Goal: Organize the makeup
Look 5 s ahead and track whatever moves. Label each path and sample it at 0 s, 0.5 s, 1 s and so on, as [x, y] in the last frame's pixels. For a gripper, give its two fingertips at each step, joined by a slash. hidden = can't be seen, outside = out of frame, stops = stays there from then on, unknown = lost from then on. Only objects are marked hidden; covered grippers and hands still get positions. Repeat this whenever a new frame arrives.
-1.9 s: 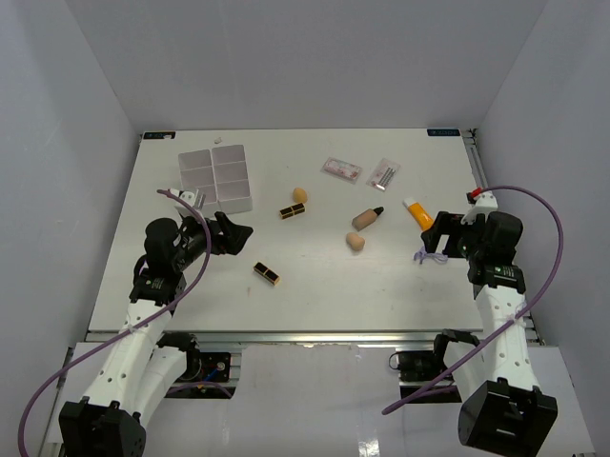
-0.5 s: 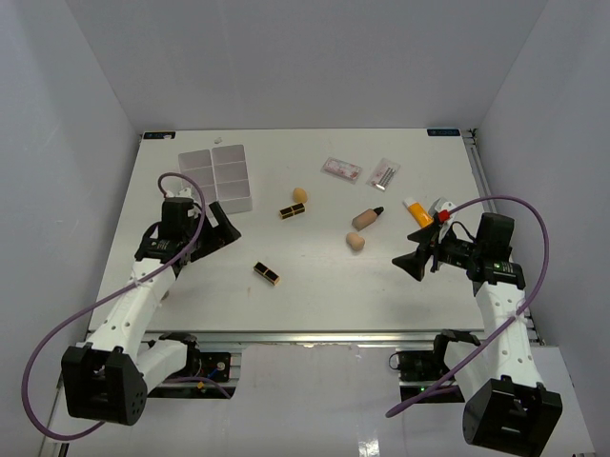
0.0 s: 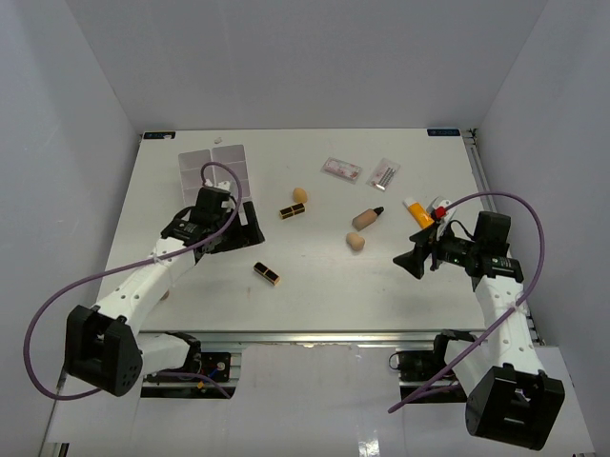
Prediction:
orange tube with white cap: [419, 214] [419, 214] [419, 214] [419, 214] [418, 215] [397, 224] [380, 233] [372, 238] [357, 240] [320, 228] [242, 185]
robot's left gripper: [234, 245]/[263, 238] [268, 245]/[294, 248] [272, 248]/[294, 252] [271, 253]/[292, 255] [276, 255]/[295, 255] [297, 252]/[313, 247] [341, 229]/[358, 225] [364, 231]/[376, 229] [369, 232]/[373, 231] [325, 225]/[331, 225] [232, 176]/[239, 174]
robot's right gripper: [393, 258]/[409, 238] [410, 230]/[433, 219] [414, 221]/[439, 213] [414, 220]/[434, 212] [417, 218]/[424, 215] [410, 223]/[417, 219] [377, 238]/[381, 232] [372, 243]/[375, 237] [369, 247]/[377, 235] [374, 256]/[389, 232] [386, 259]/[400, 238]

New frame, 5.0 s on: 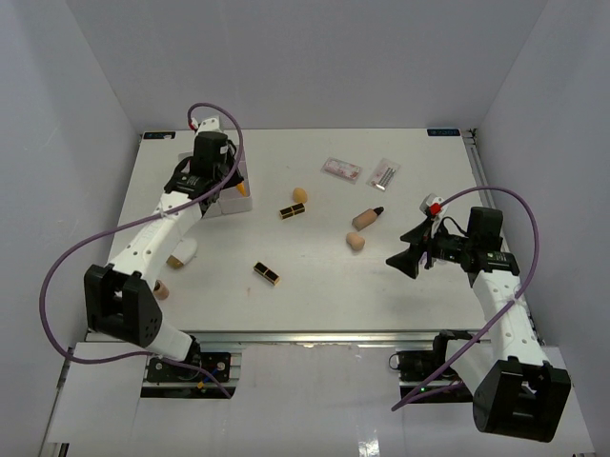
robot's left gripper: [230, 174]/[237, 172] [226, 176]/[232, 174] [228, 172]/[234, 171] [228, 175]/[239, 174] [229, 181]/[246, 179] [220, 185]/[243, 180] [195, 238]/[220, 224] [184, 230]/[215, 227] [178, 236]/[207, 245] [176, 246]/[202, 258] [176, 241]/[202, 252]

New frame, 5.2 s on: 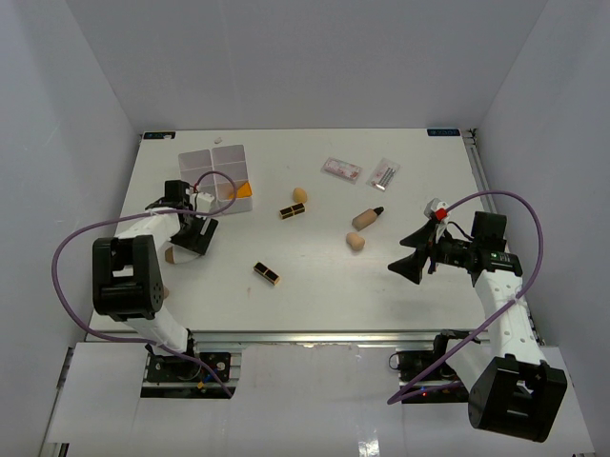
white oval bottle with brown cap: [183, 252] [186, 255] [190, 258] [193, 260] [196, 262] [197, 261] [201, 260] [215, 252] [261, 232] [310, 253] [328, 248]
robot's left gripper: [175, 242]/[201, 252] [176, 245]/[202, 253] [182, 254]/[209, 257] [185, 256]/[210, 257] [186, 261]/[213, 264] [187, 262]/[210, 264] [189, 263]/[212, 265] [203, 251]/[224, 252] [266, 235]/[280, 245] [312, 256]/[325, 273] [324, 242]/[338, 260]
robot's right gripper: [388, 264]/[400, 242] [388, 264]/[400, 242] [388, 264]/[400, 241] [388, 264]/[400, 241] [388, 264]/[400, 241] [389, 264]/[401, 241] [389, 263]/[402, 240] [390, 263]/[402, 240] [362, 255]/[367, 234] [325, 230]/[339, 225] [327, 239]/[341, 237]

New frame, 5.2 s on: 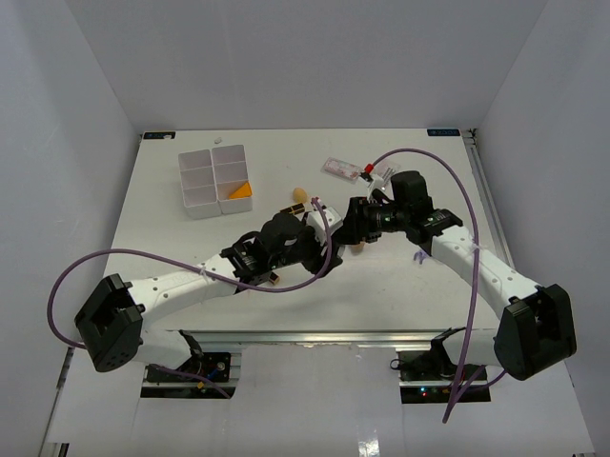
white oval bottle with brown cap: [331, 244] [327, 235] [323, 226] [302, 205] [266, 190] [234, 179] [234, 189] stops
robot's left gripper: [328, 242]/[342, 260] [327, 239]/[343, 257] [308, 225]/[331, 250] [259, 240]/[289, 252] [222, 254]/[248, 254] [222, 258]/[248, 256] [223, 260]/[249, 258] [227, 264]/[254, 262] [230, 265]/[257, 263] [239, 211]/[247, 210] [233, 199]/[237, 198]
robot's right gripper: [328, 240]/[339, 238] [331, 242]/[336, 241] [322, 224]/[324, 221] [281, 186]/[282, 180] [238, 187]/[239, 180] [230, 183]/[231, 175] [224, 193]/[225, 185] [224, 197]/[227, 174] [232, 187]/[236, 171] [310, 206]/[311, 202] [356, 226]/[357, 222]

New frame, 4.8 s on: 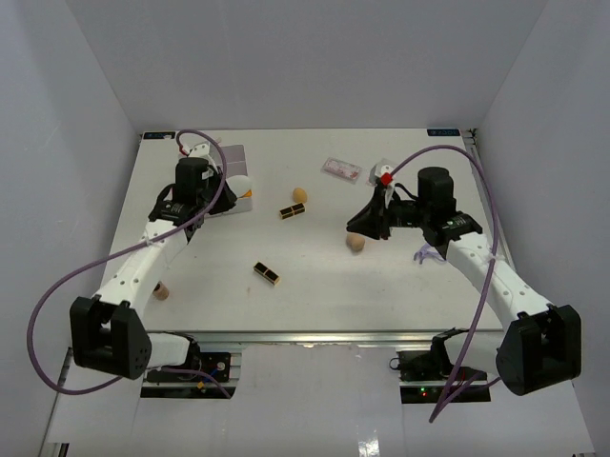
robot's left gripper: [232, 198]/[236, 197] [233, 195]/[236, 195] [230, 195]/[232, 195] [227, 196]/[230, 195] [229, 193]/[231, 192] [234, 182]/[237, 182] [234, 173]/[254, 174] [232, 188]/[251, 188] [227, 243]/[249, 230] [244, 288]/[265, 268] [249, 279]/[268, 264]
robot's right gripper: [344, 227]/[345, 223] [358, 225]/[359, 220] [361, 223]/[362, 219] [361, 225]/[362, 221] [361, 226]/[362, 222] [361, 226]/[362, 222] [362, 225]/[364, 221] [362, 226]/[363, 222] [363, 224]/[365, 219] [369, 219]/[372, 214] [372, 218]/[375, 212]

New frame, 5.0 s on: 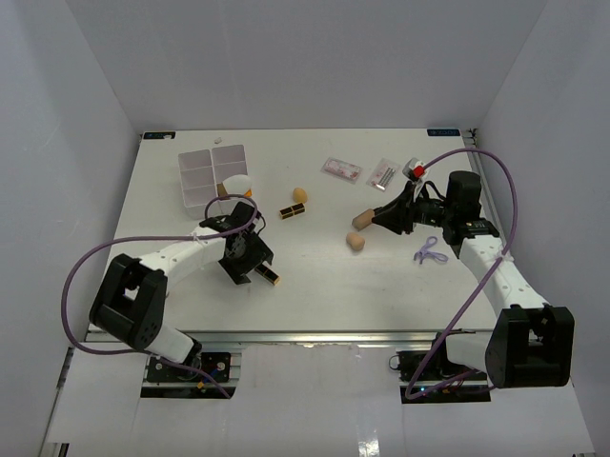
black and gold lipstick: [267, 274] [264, 272] [248, 257] [199, 202] [196, 197] [198, 197] [200, 200] [202, 202] [202, 203] [202, 203] hidden
black and gold lipstick: [292, 210] [292, 210] [292, 210] [292, 210] [292, 210] [292, 210] [292, 210] [292, 210] [292, 211] [293, 212] [235, 216]
robot's left gripper: [249, 280]/[268, 264] [257, 274]/[264, 269] [236, 248]/[242, 242] [185, 199]/[186, 191] [187, 200]/[187, 192] [189, 206]/[191, 184] [192, 196]/[202, 172] [205, 224]/[228, 220] [196, 235]/[221, 229] [194, 236]/[219, 229] [170, 242]/[196, 227]
robot's right gripper: [372, 218]/[375, 212] [374, 216]/[378, 211] [376, 215]/[379, 210] [376, 215]/[380, 210] [377, 216]/[380, 210] [377, 215]/[381, 210] [344, 253]/[345, 222] [303, 226]/[292, 199] [293, 227]/[286, 208] [292, 216]/[290, 209] [246, 225]/[243, 218]

